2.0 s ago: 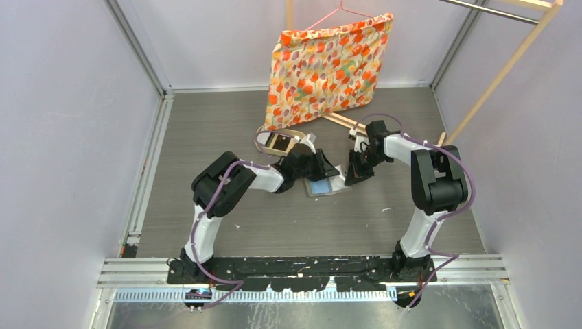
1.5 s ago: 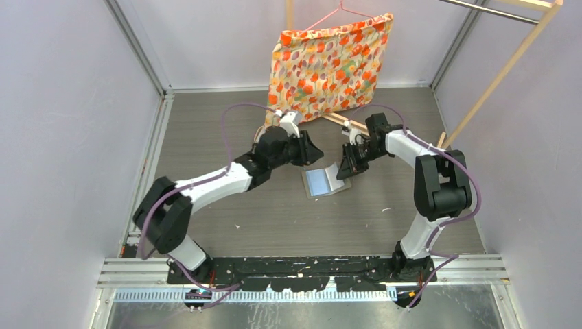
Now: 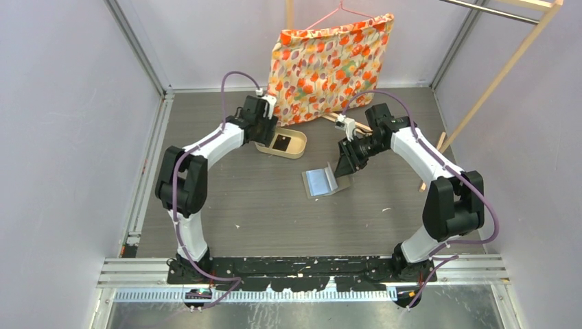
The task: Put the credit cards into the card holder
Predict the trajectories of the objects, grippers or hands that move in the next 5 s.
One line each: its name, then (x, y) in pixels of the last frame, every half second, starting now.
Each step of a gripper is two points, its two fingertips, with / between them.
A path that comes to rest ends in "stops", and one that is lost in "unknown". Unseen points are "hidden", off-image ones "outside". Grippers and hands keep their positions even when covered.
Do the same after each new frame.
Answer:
black credit card: (282, 143) (282, 143) (282, 143) (282, 143) (281, 144) (277, 152) (272, 159) stops
beige oval tray: (281, 142) (281, 142) (281, 142) (281, 142) (280, 143) (276, 151) (271, 158) stops
robot's left gripper: (253, 134)/(268, 139) (253, 137)/(269, 139) (258, 130)/(270, 131) (259, 134)/(271, 136) (262, 136)/(270, 137) (256, 146)/(265, 147) (250, 156)/(258, 157) (245, 154)/(258, 156) (244, 153)/(260, 155) (244, 148)/(263, 153) (243, 153)/(260, 159)

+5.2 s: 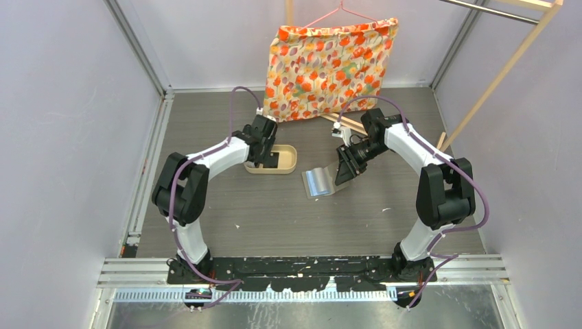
black credit card: (271, 160) (270, 160) (269, 160) (266, 159) (273, 161) (295, 167) (326, 170) (334, 160) (336, 160) (340, 166) (345, 174)
robot's left gripper: (243, 152)/(259, 158) (247, 149)/(258, 153) (253, 150)/(256, 151) (256, 152)/(257, 152) (261, 148)/(262, 148) (290, 171)/(291, 171) (322, 165)/(323, 166) (328, 158)/(328, 158) (331, 158)/(331, 158) (314, 164)/(323, 165) (293, 177)/(311, 178)
robot's right gripper: (336, 184)/(338, 182) (336, 183)/(338, 182) (336, 184)/(338, 182) (336, 184)/(338, 182) (336, 184)/(338, 182) (349, 175)/(355, 165) (339, 176)/(342, 171) (338, 160)/(339, 161) (338, 158)/(338, 158) (341, 165)/(341, 165) (347, 173)/(347, 173)

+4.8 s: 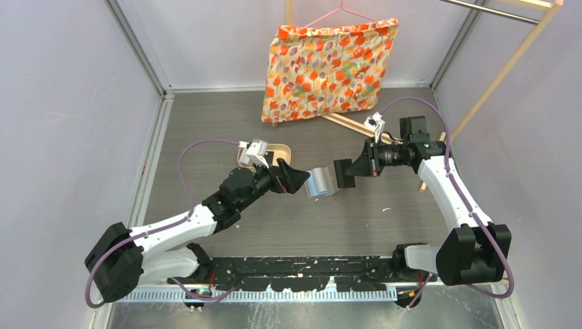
grey card holder with blue sleeves: (326, 180) (326, 180) (326, 180) (327, 180) (328, 180) (328, 180) (328, 180) (333, 179) (335, 180) (339, 179) (342, 178)
robot's left gripper: (289, 169)/(308, 172) (313, 186)/(317, 185) (310, 183)/(311, 183) (314, 182)/(315, 182) (316, 182)/(318, 182) (317, 179)/(319, 179) (318, 180)/(320, 180) (326, 178)/(329, 178) (336, 174)/(339, 174) (341, 171)/(347, 170) (348, 167)/(353, 166)

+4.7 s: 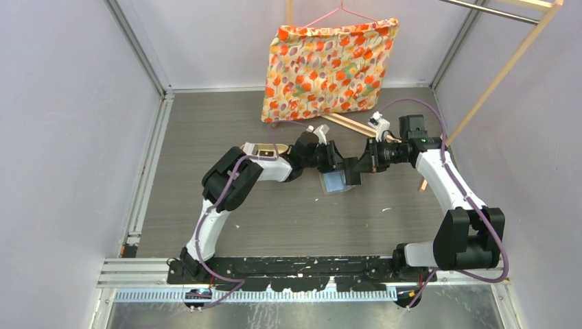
robot's left gripper: (346, 168)/(351, 167) (350, 165)/(355, 162) (349, 166)/(356, 163) (348, 165)/(354, 162) (349, 165)/(355, 161) (348, 165)/(355, 161) (345, 163)/(351, 159) (337, 162)/(344, 160) (332, 174)/(337, 174) (328, 178)/(332, 178) (325, 185)/(329, 186)

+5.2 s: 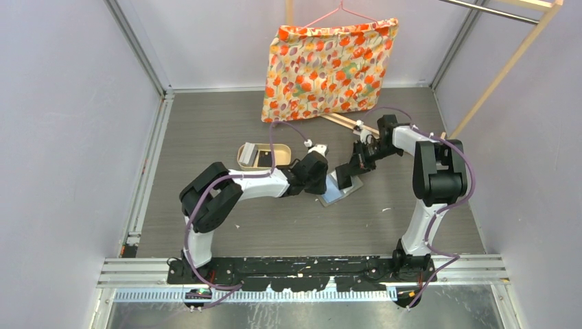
black credit card: (344, 176) (340, 184) (338, 180) (335, 180) (335, 182) (334, 185) stops
grey card holder with blue sleeves: (339, 186) (334, 191) (330, 193) (328, 193) (329, 193) (331, 192) stops
robot's left gripper: (322, 188)/(326, 189) (316, 193)/(321, 194) (312, 186)/(323, 189) (302, 207)/(311, 206) (305, 204)/(315, 200) (307, 199)/(317, 196) (307, 198)/(316, 196) (307, 197)/(316, 195) (308, 196)/(317, 194) (308, 195)/(318, 193) (301, 196)/(311, 196)
robot's right gripper: (345, 175)/(345, 175) (341, 182)/(341, 182) (339, 179)/(339, 179) (336, 178)/(336, 178) (337, 181)/(337, 181) (335, 185)/(335, 185) (336, 184)/(336, 184) (336, 186)/(336, 186) (333, 188)/(333, 188) stops

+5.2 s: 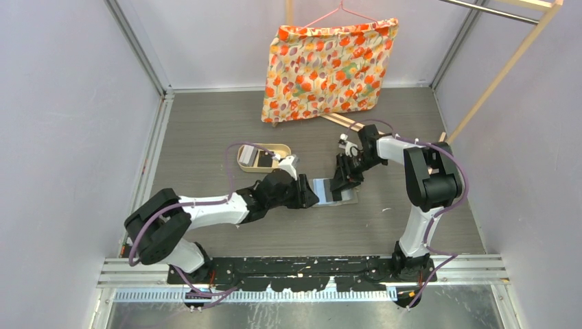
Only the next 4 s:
robot's left gripper: (309, 199)/(318, 199) (314, 200)/(323, 200) (314, 193)/(322, 192) (311, 195)/(318, 194) (310, 195)/(317, 194) (311, 195)/(317, 194) (311, 196)/(317, 196) (313, 197)/(319, 196) (309, 188)/(315, 187)

